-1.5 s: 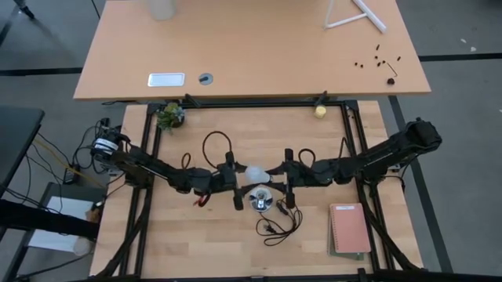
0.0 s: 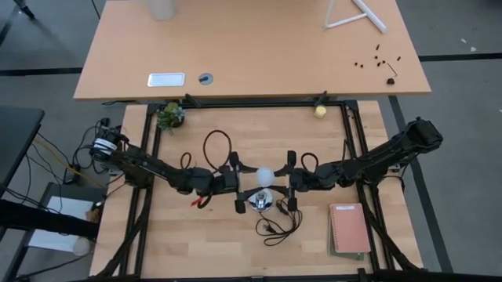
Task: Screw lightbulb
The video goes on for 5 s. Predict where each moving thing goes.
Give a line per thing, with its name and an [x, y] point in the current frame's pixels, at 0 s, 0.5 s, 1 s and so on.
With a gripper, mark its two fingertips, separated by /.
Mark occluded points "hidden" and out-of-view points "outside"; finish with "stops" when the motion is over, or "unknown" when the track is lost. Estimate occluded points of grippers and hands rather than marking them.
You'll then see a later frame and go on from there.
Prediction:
white light bulb: [265, 177] [265, 178] [265, 180] [264, 187] [264, 189] [267, 191] [271, 190] [274, 187] [275, 186] hidden hidden
robot's left gripper: [263, 169]/[266, 186] [270, 169]/[273, 185] [269, 173]/[272, 185] [268, 186]/[270, 198] [268, 188]/[269, 199] [271, 188]/[271, 198] [273, 189]/[273, 199] [273, 182]/[274, 192] [274, 174]/[276, 185] [272, 181]/[274, 193] [255, 193]/[258, 204]
robot's right gripper: [264, 184]/[264, 175] [264, 186]/[264, 176] [267, 187]/[268, 174] [276, 194]/[274, 180] [277, 197]/[269, 179] [272, 194]/[263, 177] [273, 200]/[262, 184] [274, 197]/[265, 183] [284, 196]/[275, 181] [288, 196]/[282, 180] [276, 200]/[268, 185]

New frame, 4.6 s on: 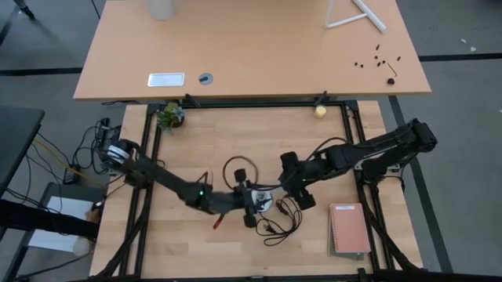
round silver lamp socket base: [261, 199] [261, 199] [261, 199] [262, 199] [263, 197] [264, 194] [264, 192] stops
black power cord: [279, 222] [279, 222] [279, 222] [279, 222] [279, 219] [280, 216] [280, 214] stops
robot's left gripper: [268, 185]/[271, 197] [253, 193]/[256, 204] [253, 191]/[257, 201] [261, 190]/[265, 201] [266, 186]/[269, 197] [266, 182]/[270, 192] stops
robot's right gripper: [285, 197]/[279, 181] [273, 201]/[265, 185] [267, 200]/[260, 185] [270, 195]/[264, 180] [272, 196]/[266, 181] [270, 193]/[264, 178] [270, 192]/[263, 178] [267, 193]/[262, 178] [261, 194]/[260, 179] [261, 189]/[262, 173] [258, 184]/[257, 165]

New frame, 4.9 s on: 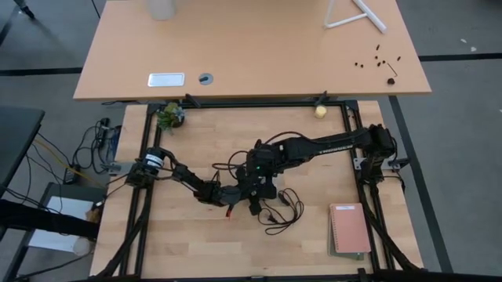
robot's right gripper: [256, 187]/[256, 168] [281, 170]/[276, 151] [283, 176]/[276, 159] [274, 188]/[265, 170] [273, 189]/[266, 174] [268, 187]/[263, 175] stops

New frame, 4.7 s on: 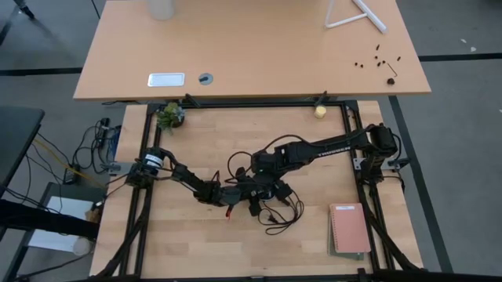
robot's right gripper: [267, 189]/[259, 177] [265, 190]/[261, 177] [259, 187]/[262, 174] [256, 180]/[264, 170] [256, 189]/[264, 172] [273, 189]/[278, 170] [281, 175]/[272, 157] [275, 177]/[264, 160] [273, 186]/[262, 169] [270, 187]/[260, 173] [268, 181]/[261, 170]

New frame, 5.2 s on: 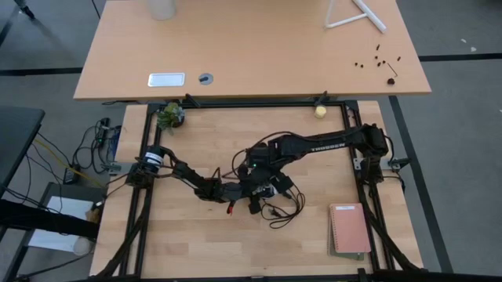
robot's left gripper: [266, 180]/[270, 190] [265, 178]/[269, 187] [264, 176]/[268, 185] [264, 176]/[268, 185] [265, 176]/[269, 186] [264, 176]/[269, 185] [264, 175]/[269, 184] [262, 171]/[268, 180] stops
robot's right gripper: [270, 181]/[262, 169] [273, 184]/[263, 173] [272, 186]/[263, 175] [270, 185]/[261, 175] [268, 183]/[261, 172] [264, 179]/[261, 167] [260, 178]/[263, 166] [258, 173]/[266, 164] [255, 172]/[265, 164] [255, 180]/[262, 163] [261, 185]/[259, 166]

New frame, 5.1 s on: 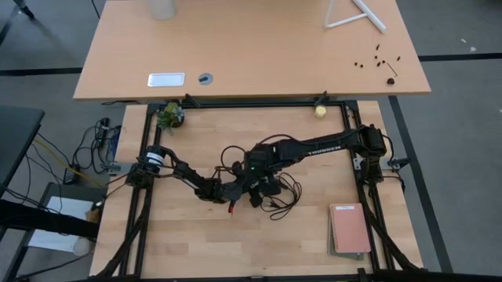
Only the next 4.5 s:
robot's right gripper: [262, 186]/[258, 167] [264, 184]/[258, 167] [262, 181]/[260, 169] [258, 179]/[264, 169] [255, 176]/[265, 167] [257, 180]/[265, 164] [264, 182]/[261, 164] [268, 180]/[256, 166] [265, 180]/[255, 166] [263, 178]/[259, 166]

